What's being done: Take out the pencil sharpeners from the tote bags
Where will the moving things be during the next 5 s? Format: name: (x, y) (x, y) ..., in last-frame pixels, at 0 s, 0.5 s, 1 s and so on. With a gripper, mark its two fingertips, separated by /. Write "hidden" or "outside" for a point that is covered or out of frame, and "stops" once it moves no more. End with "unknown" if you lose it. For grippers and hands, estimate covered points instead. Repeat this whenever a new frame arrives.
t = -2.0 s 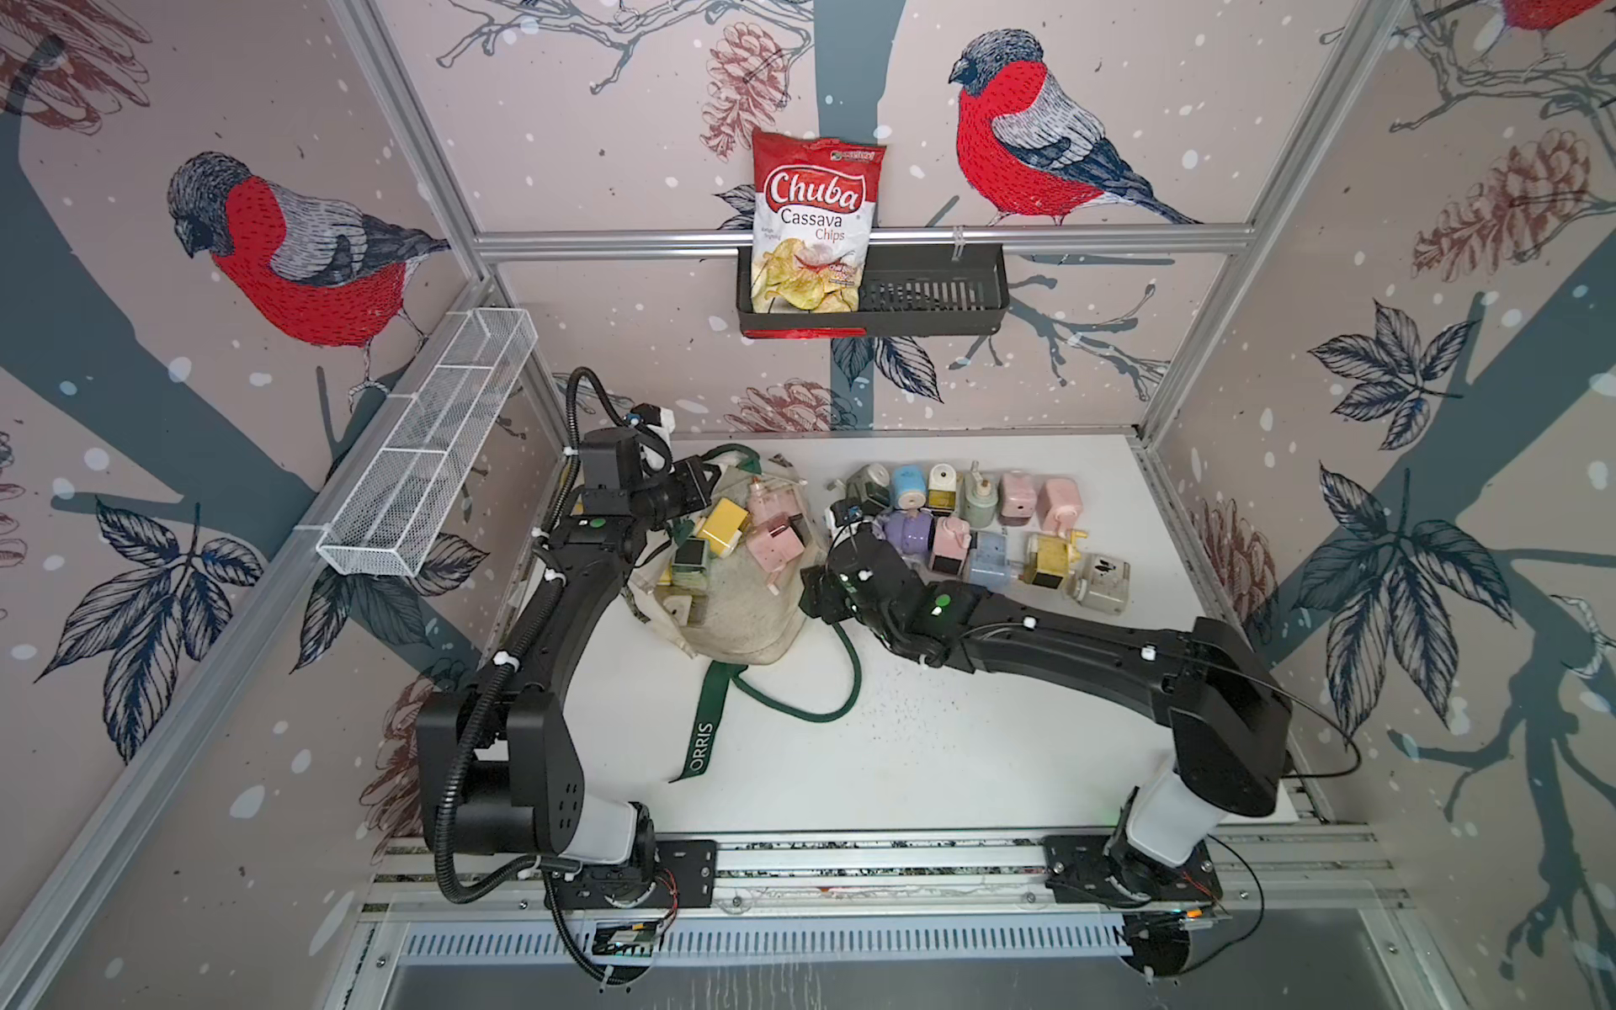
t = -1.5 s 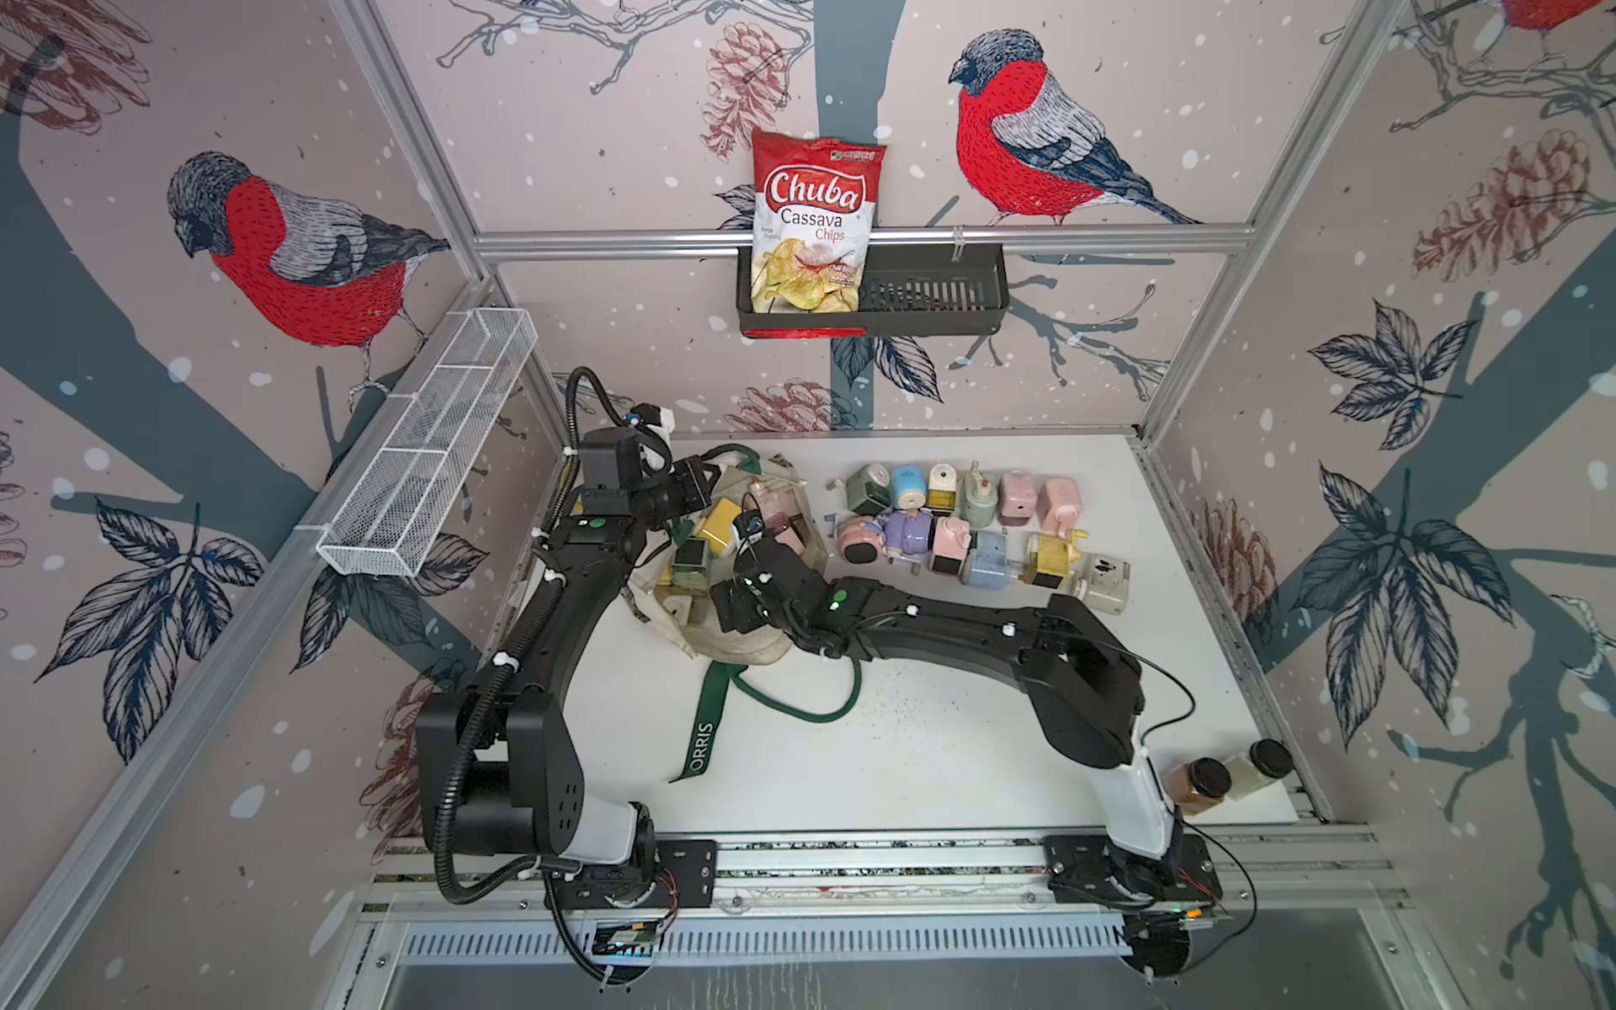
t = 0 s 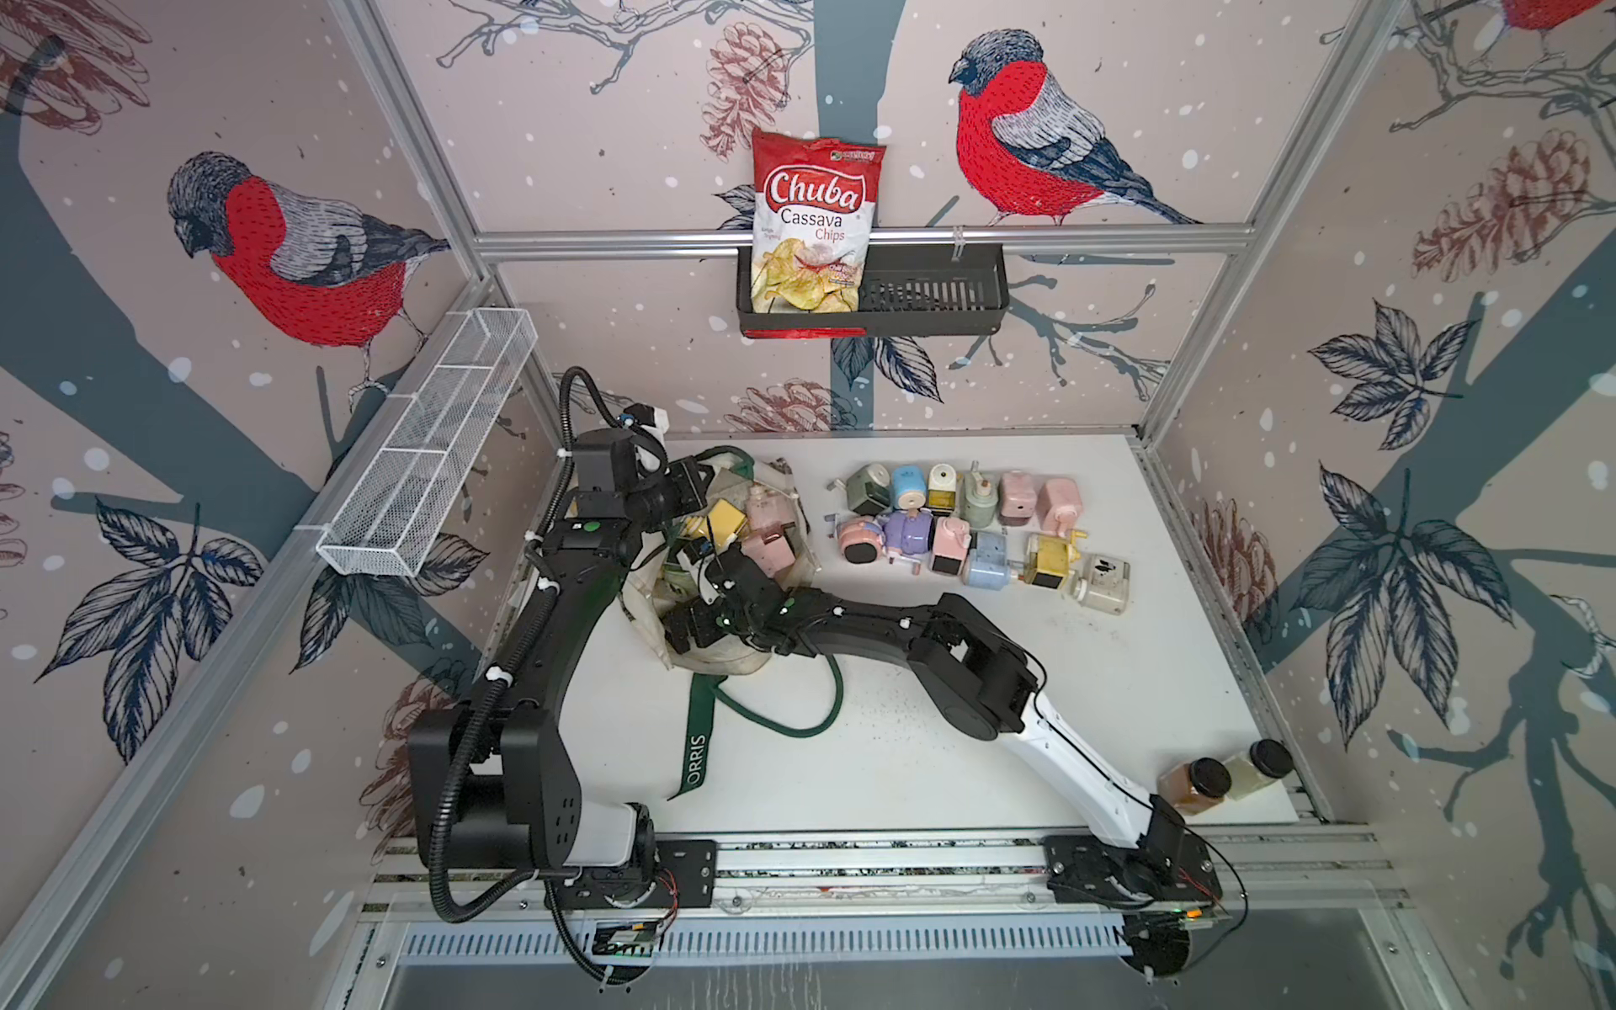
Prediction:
cream pencil sharpener: (672, 603) (672, 601) (672, 601) hidden hidden hidden (687, 606) (687, 608) (689, 613) (697, 619) (763, 617)
robot's right gripper: (657, 625)/(703, 601) (702, 598)/(748, 581) (673, 614)/(720, 587) (636, 591)/(684, 582) (641, 604)/(690, 594) (677, 600)/(729, 584) (696, 607)/(747, 584) (695, 610)/(745, 584) (699, 614)/(745, 586) (704, 635)/(749, 601) (757, 655)/(799, 611)

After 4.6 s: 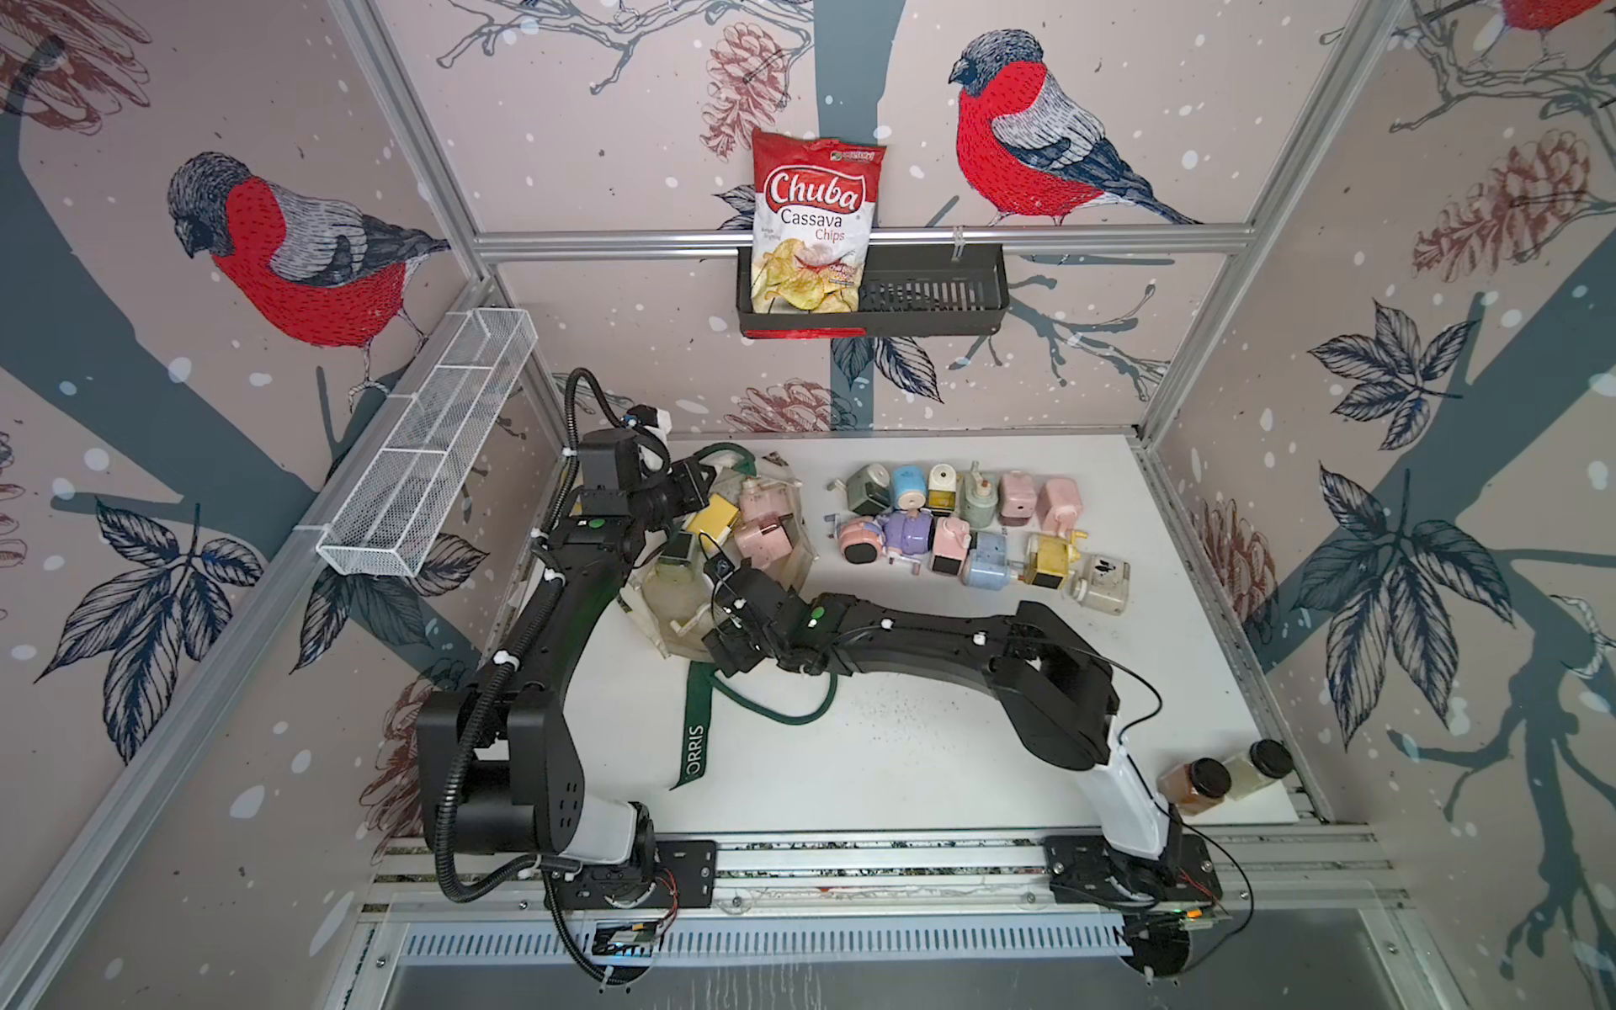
cream pencil sharpener: (702, 621) (790, 610) (863, 595) (860, 601) (847, 601) stops
robot's right gripper: (710, 642)/(754, 605) (776, 647)/(818, 602) (884, 613)/(930, 587) (854, 624)/(893, 594) (835, 623)/(871, 591) (822, 622)/(861, 585) (831, 610)/(873, 572) (806, 617)/(855, 575) (716, 624)/(770, 592) (708, 594)/(763, 567) (733, 568)/(783, 542)

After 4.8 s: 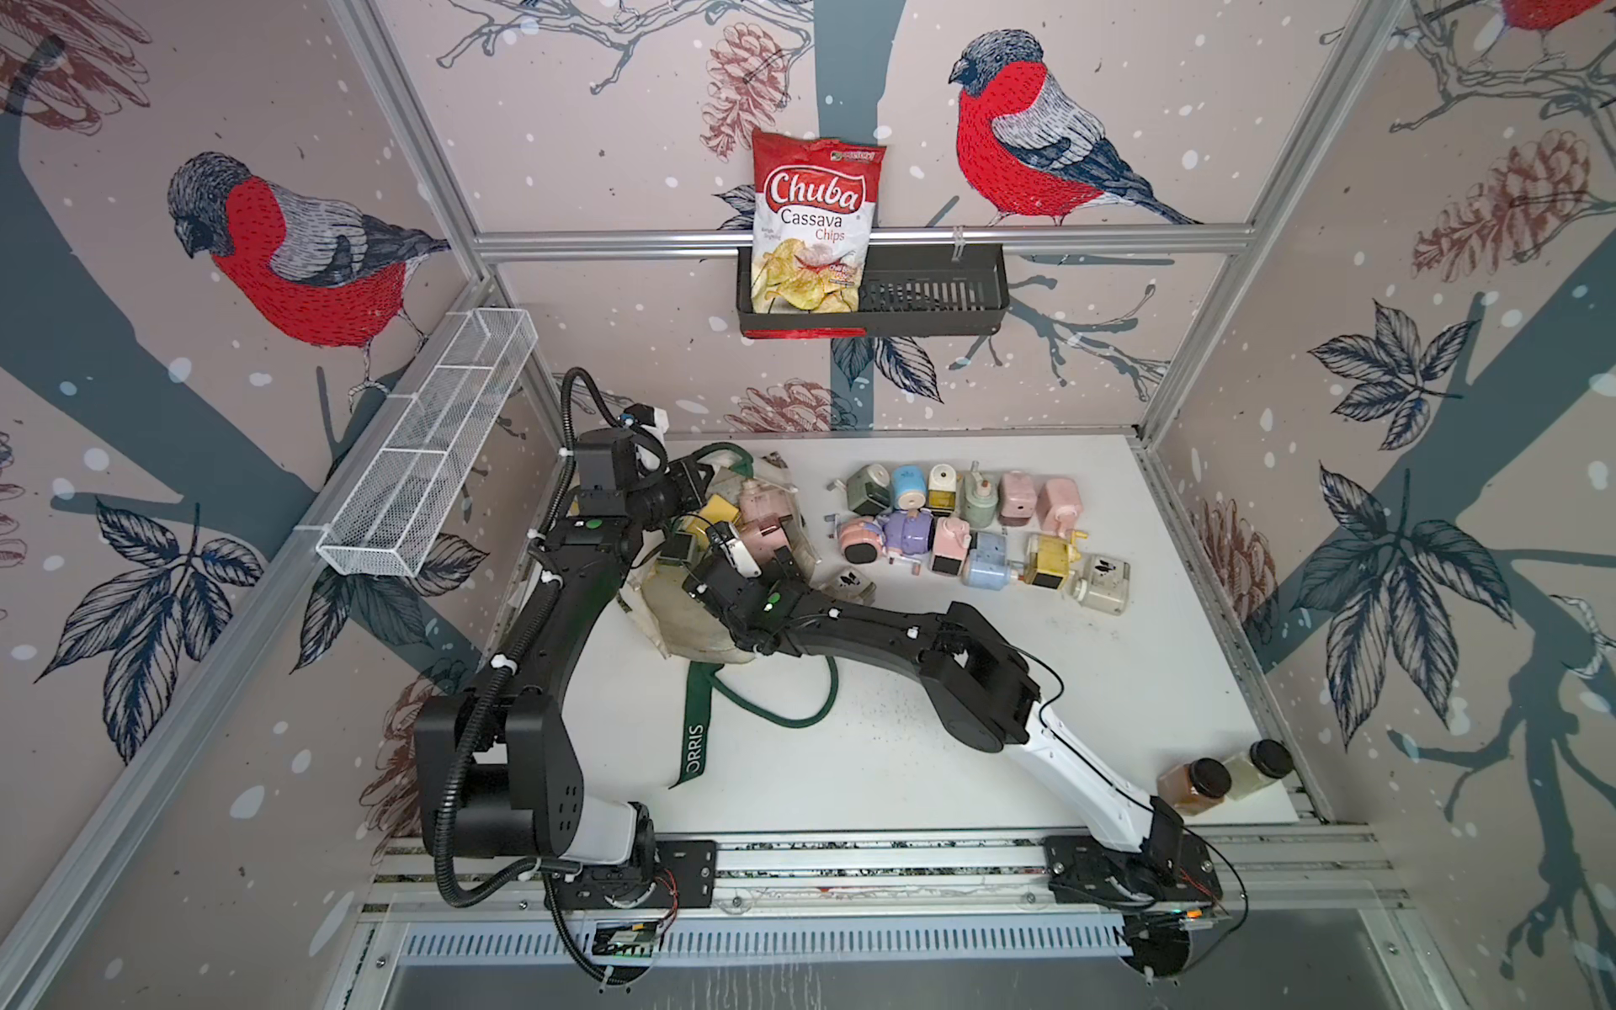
pink pencil sharpener: (763, 545) (763, 543) hidden hidden hidden (735, 624) (759, 624) (847, 618) (898, 614) stops
robot's right gripper: (728, 579)/(780, 552) (734, 558)/(784, 533) (735, 556)/(785, 531) (727, 558)/(771, 537) (723, 564)/(764, 543) (705, 599)/(747, 570) (732, 631)/(773, 593) (846, 625)/(886, 590) (887, 630)/(926, 601) (877, 616)/(913, 587) (873, 621)/(913, 588)

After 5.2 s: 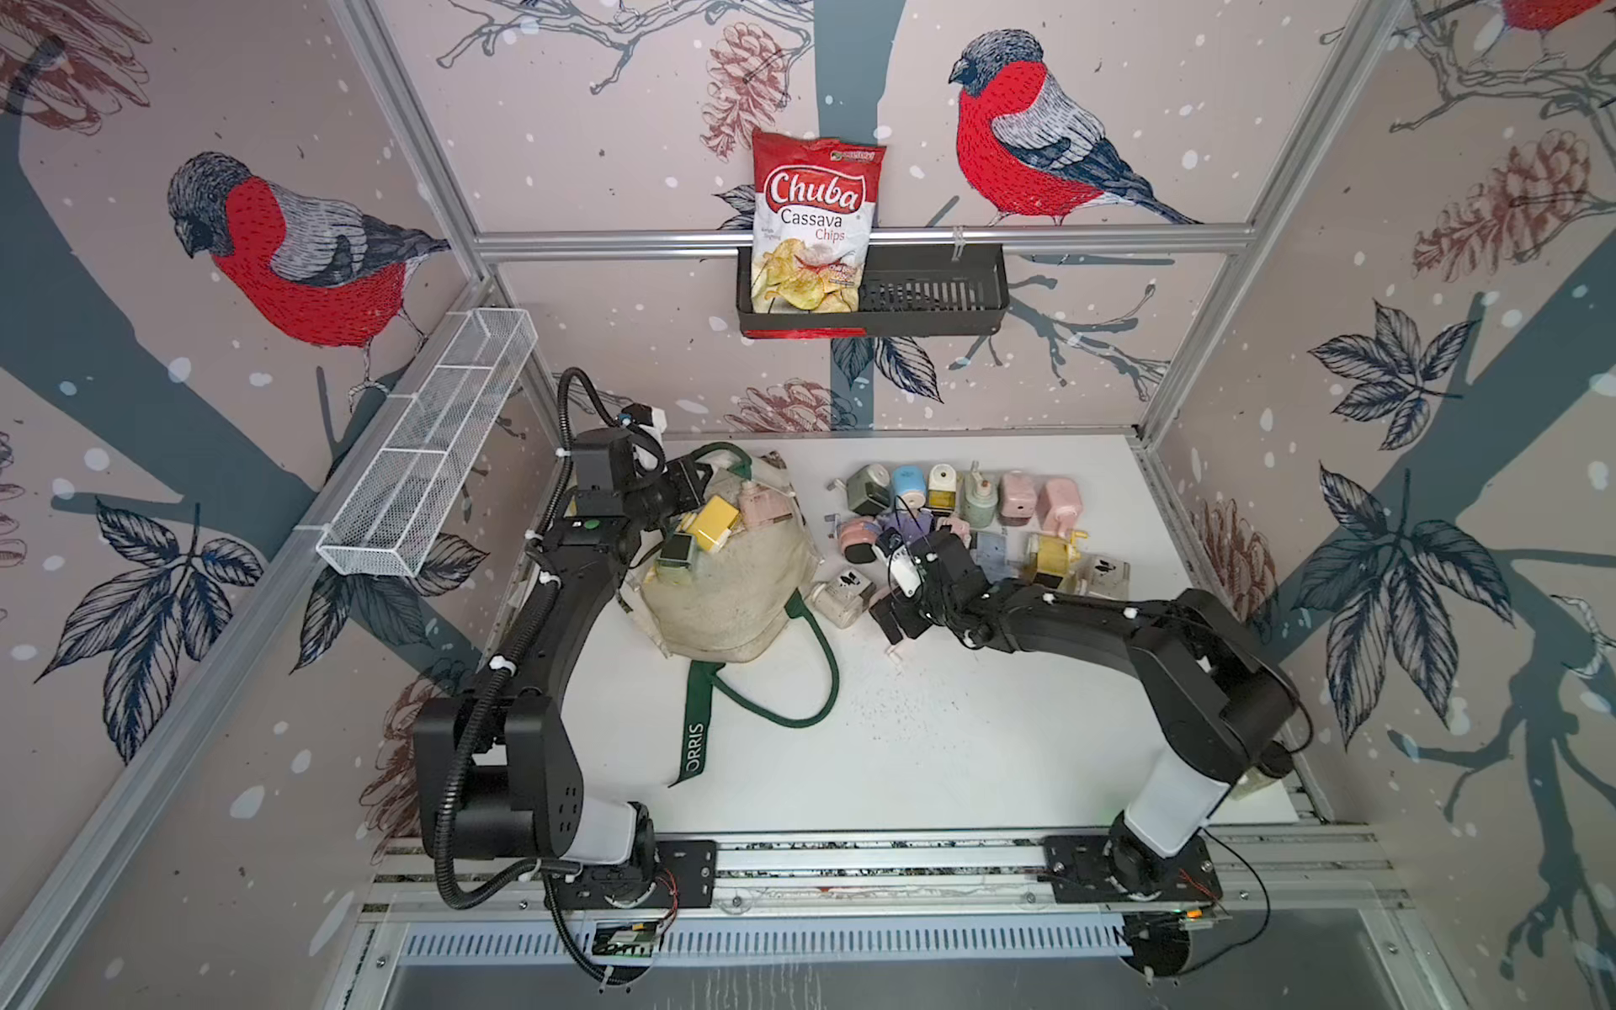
green and black pencil sharpener: (674, 553) (674, 553) (674, 553) (674, 553) (674, 553) (677, 552) (686, 551) (689, 550) (697, 553) (719, 562) (721, 567)
robot's right gripper: (873, 612)/(917, 577) (857, 597)/(905, 566) (742, 606)/(789, 582) (664, 583)/(718, 569) (655, 559)/(706, 557) (661, 554)/(708, 557) (679, 552)/(719, 553) (674, 553)/(718, 550) (683, 554)/(724, 551) (722, 575)/(766, 563) (715, 582)/(751, 564)

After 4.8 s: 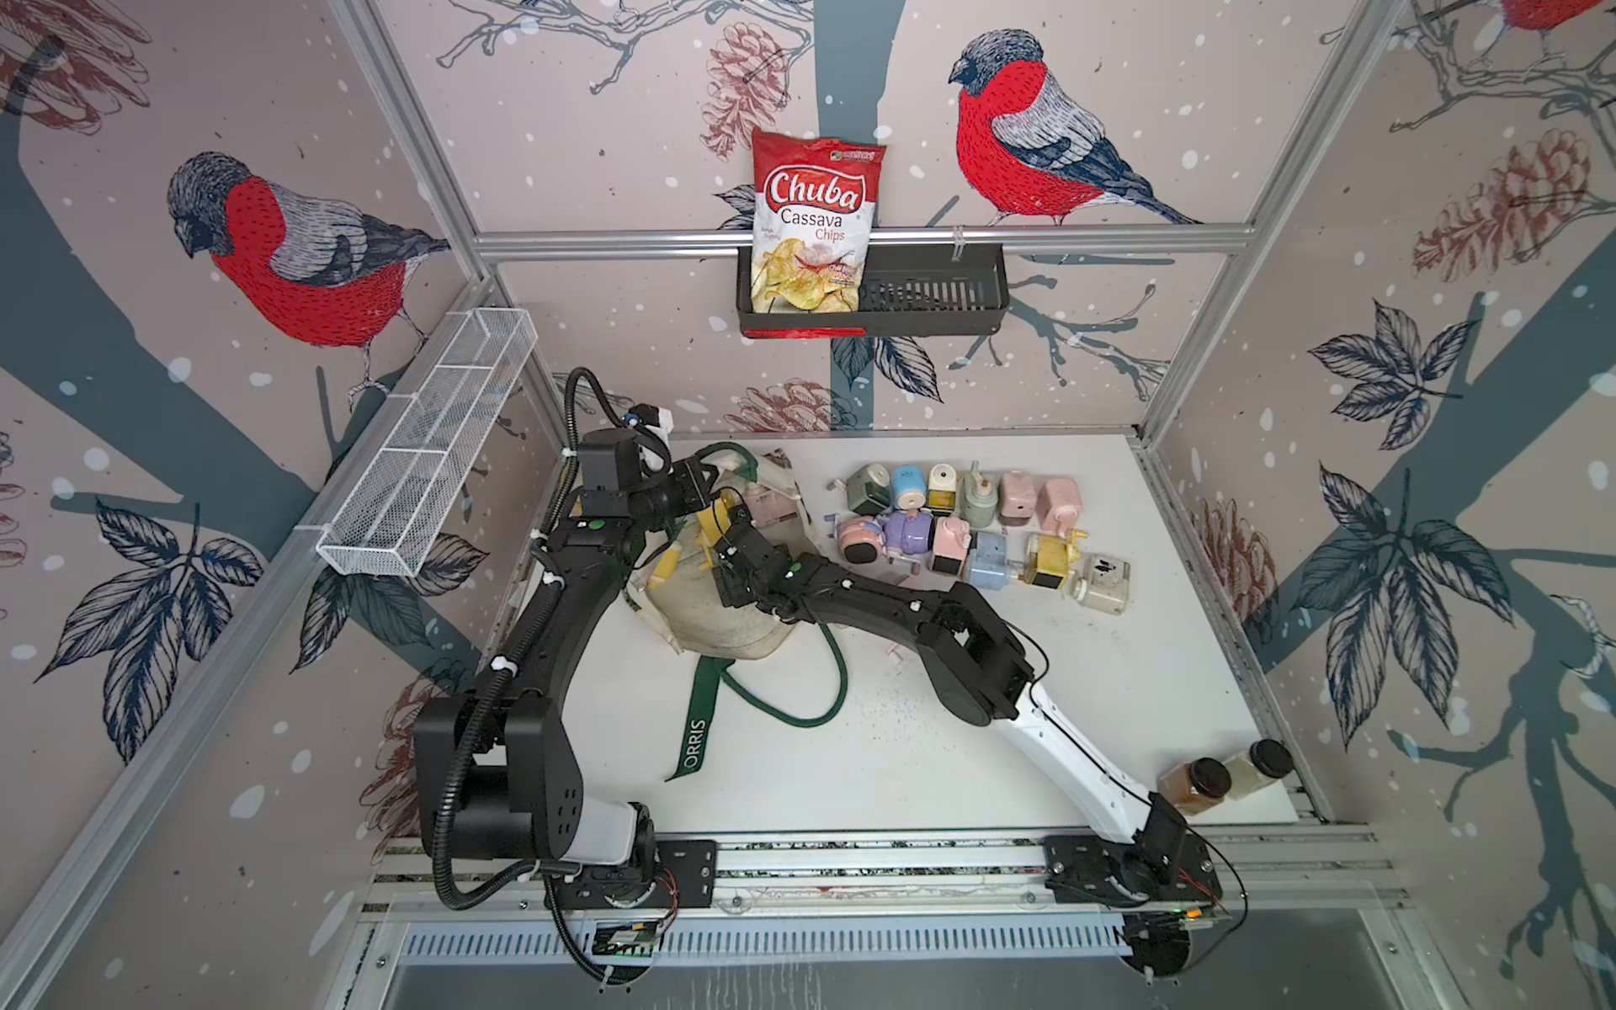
green and black pencil sharpener: (722, 566) (719, 568) (715, 570) (725, 588) (777, 594) (884, 578) (963, 595) (952, 592) stops
robot's right gripper: (722, 577)/(765, 561) (706, 588)/(736, 569) (709, 590)/(738, 572) (723, 616)/(751, 592) (768, 624)/(797, 596) (875, 601)/(908, 584) (954, 620)/(990, 618) (936, 614)/(970, 616) (920, 607)/(961, 609) (920, 592)/(981, 595) (832, 592)/(888, 576)

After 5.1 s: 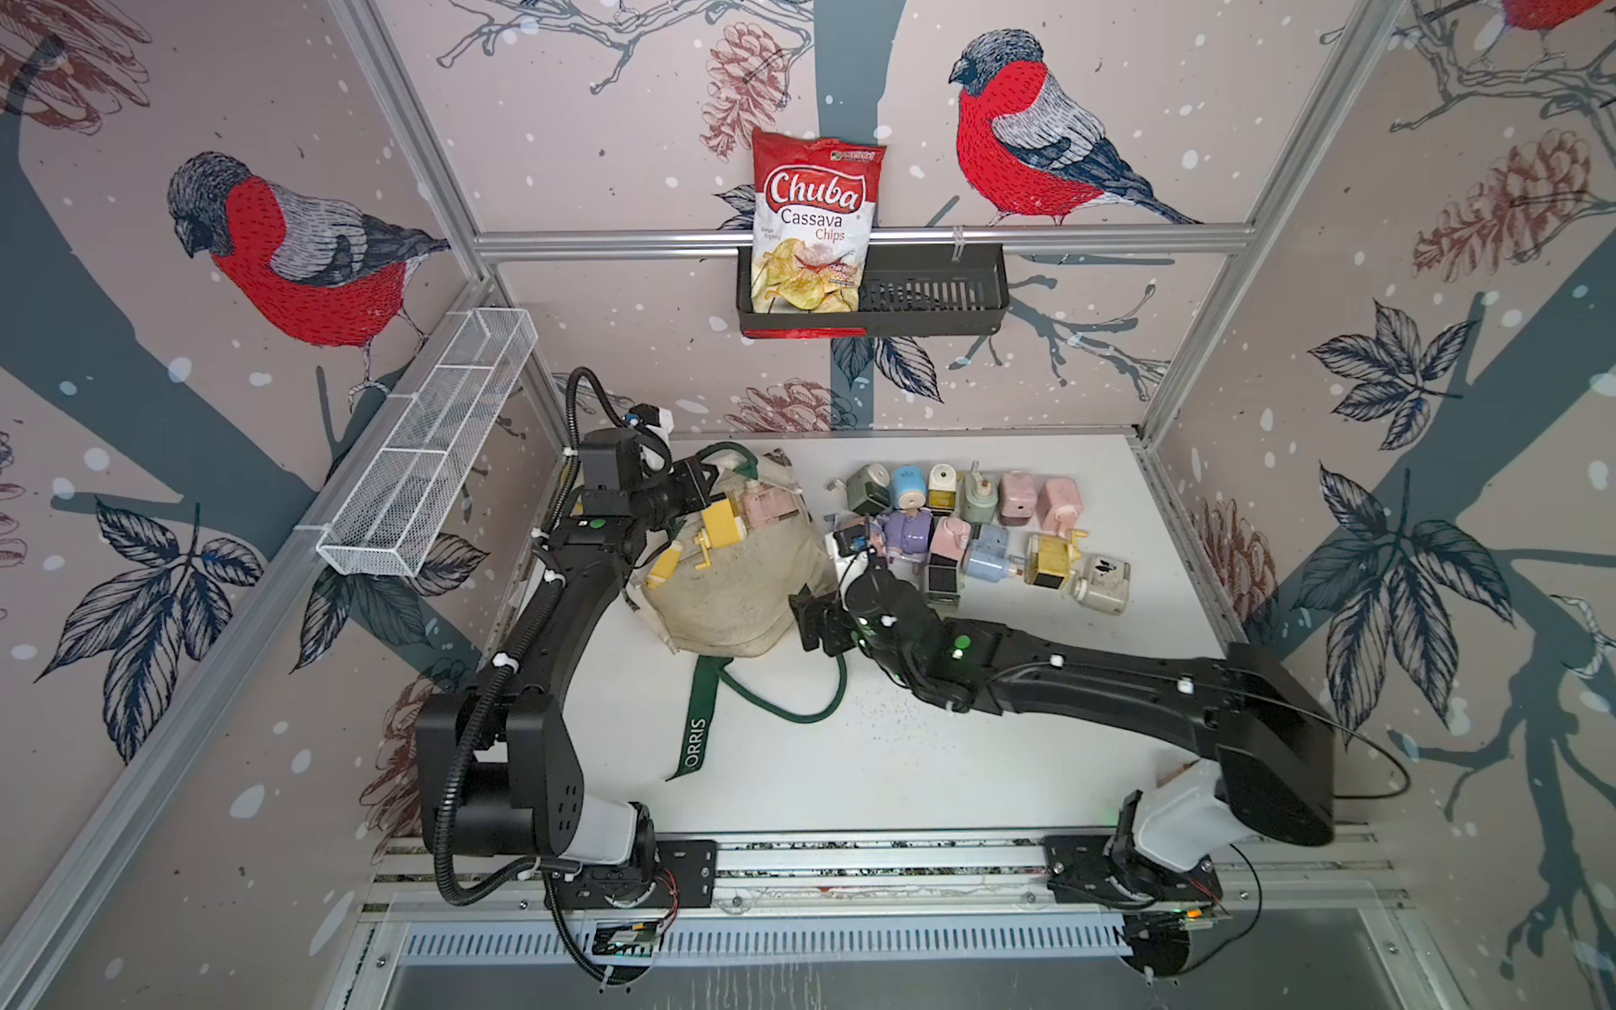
yellow pencil sharpener: (722, 525) (721, 525) (716, 524) (715, 528) (715, 530) (715, 535) (740, 566) (818, 585) (967, 576) (1001, 601) (987, 609)
robot's right gripper: (791, 598)/(846, 577) (721, 569)/(775, 549) (703, 542)/(752, 527) (700, 549)/(745, 533) (697, 550)/(736, 533) (699, 559)/(739, 537) (727, 595)/(770, 569) (797, 615)/(844, 587) (959, 597)/(1011, 598) (984, 612)/(1032, 625) (968, 615)/(1015, 628)

